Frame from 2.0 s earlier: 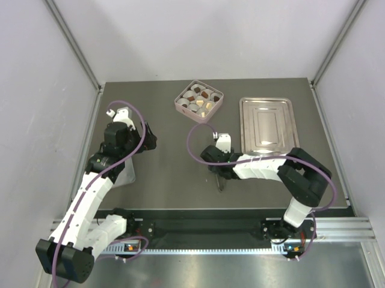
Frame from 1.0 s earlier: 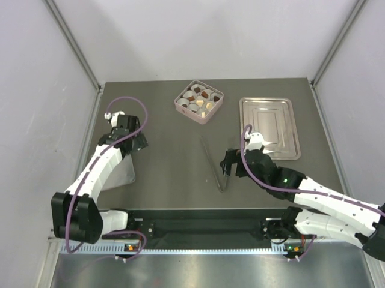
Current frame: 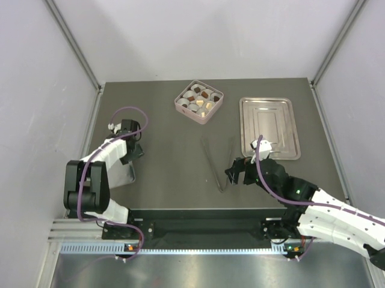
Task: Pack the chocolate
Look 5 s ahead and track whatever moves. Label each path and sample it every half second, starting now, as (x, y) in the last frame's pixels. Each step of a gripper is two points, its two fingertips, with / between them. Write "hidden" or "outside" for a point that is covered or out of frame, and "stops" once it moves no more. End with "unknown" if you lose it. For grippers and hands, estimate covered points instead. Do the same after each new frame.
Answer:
pink tin lid with rabbit picture: (115, 170) (121, 172) (146, 163) (176, 156) (189, 172) (193, 177) (194, 173) (192, 161) (190, 129) (196, 98) (196, 89)
robot's left gripper: (127, 162)/(137, 157) (137, 160)/(137, 160) (159, 139)/(159, 139) (182, 152)/(182, 151) (192, 171)/(192, 171) (197, 179)/(197, 179) (199, 172)/(199, 172) (188, 131)/(195, 131) (149, 90)/(165, 85) (160, 97)/(176, 92) (166, 101)/(179, 95)
robot's right gripper: (226, 170)/(246, 165) (226, 170)/(246, 165) (220, 167)/(238, 161) (215, 156)/(227, 135) (210, 169)/(207, 144) (206, 169)/(200, 145) (207, 167)/(203, 154) (204, 155)/(204, 154) (203, 115)/(203, 114) (209, 89)/(210, 89) (211, 82)/(211, 83)

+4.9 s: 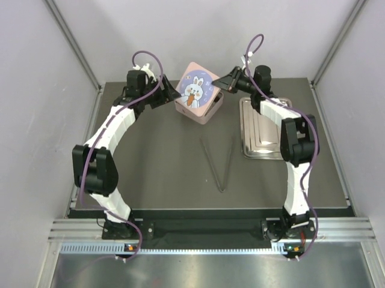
pink tin lid with rabbit picture: (197, 89) (195, 89) (196, 90) (197, 90) (197, 94) (199, 94) (199, 95) (200, 96) stops
robot's left gripper: (167, 101)/(179, 95) (168, 103)/(178, 97) (173, 103)/(180, 98) (173, 104)/(180, 100) (173, 104)/(180, 100) (175, 106)/(181, 101) (176, 104)/(181, 100) stops
robot's right gripper: (212, 83)/(212, 84) (209, 83)/(210, 84) (212, 84)/(212, 84) (211, 85)/(212, 85) (211, 89)/(212, 89) (213, 89)/(214, 89) (214, 89)/(214, 90) (219, 87)/(220, 89) (221, 90)/(222, 92) (222, 90)/(224, 92) (225, 92)/(228, 94)

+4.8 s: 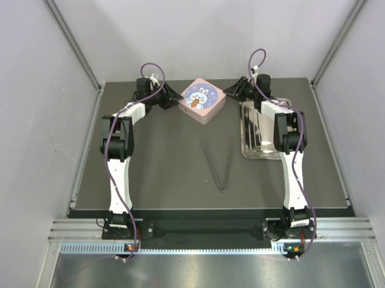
robot's right gripper: (224, 92)/(227, 94) (224, 92)/(227, 95) (223, 92)/(227, 94) (222, 93)/(227, 96) (220, 93)/(225, 96) (220, 94)/(225, 96) (222, 94)/(225, 95) (223, 95)/(226, 97) (223, 97)/(227, 99) (224, 98)/(227, 100) (224, 101)/(228, 102)

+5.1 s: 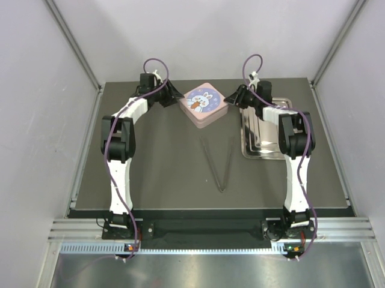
pink tin lid with rabbit picture: (204, 101) (204, 102) (205, 102) (205, 103) (204, 102) (202, 102) (200, 100) (197, 100) (195, 100) stops
pink tin box of chocolates: (204, 106) (204, 107) (205, 108) (205, 108) (204, 108) (202, 107) (200, 105) (197, 104) (195, 104) stops
robot's left gripper: (177, 101)/(183, 96) (181, 108)/(188, 103) (184, 105)/(191, 100) (185, 113)/(194, 108) (185, 117)/(193, 112) (185, 117)/(193, 112) (185, 115)/(192, 111) (180, 111)/(190, 107) (165, 100)/(175, 95) (166, 102)/(176, 98) (168, 98)/(178, 95)
robot's right gripper: (224, 101)/(228, 102) (224, 103)/(228, 104) (224, 104)/(229, 106) (223, 105)/(229, 108) (222, 105)/(228, 110) (219, 108)/(222, 112) (218, 105)/(221, 108) (215, 106)/(217, 109) (213, 106)/(216, 109) (212, 104)/(215, 107) (211, 103)/(214, 106)

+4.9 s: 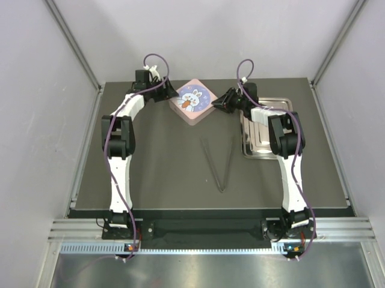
robot's left gripper: (168, 98)/(178, 95) (171, 98)/(177, 97) (171, 100)/(180, 97) (167, 91)/(176, 88) (186, 95)/(190, 94) (186, 96)/(190, 95) (186, 96)/(191, 94) (187, 96)/(192, 94) (188, 78)/(188, 78) (190, 87)/(190, 87) (186, 87)/(186, 87)
robot's right gripper: (212, 104)/(214, 106) (212, 102)/(215, 105) (213, 102)/(216, 105) (213, 101)/(216, 104) (213, 99)/(217, 104) (217, 98)/(220, 101) (209, 79)/(209, 79) (205, 93)/(205, 93) (207, 97)/(207, 97) (207, 98)/(207, 98) (208, 94)/(208, 94)

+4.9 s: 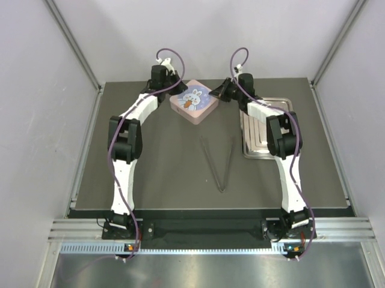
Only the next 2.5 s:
robot's left gripper: (187, 88)/(187, 88) (187, 99)/(187, 99) (172, 88)/(184, 86) (157, 130)/(174, 132) (150, 134)/(168, 137) (149, 136)/(167, 138)
robot's right gripper: (209, 94)/(209, 94) (203, 99)/(203, 99) (215, 94)/(229, 98) (244, 137)/(263, 137) (247, 143)/(267, 142) (247, 142)/(267, 141)

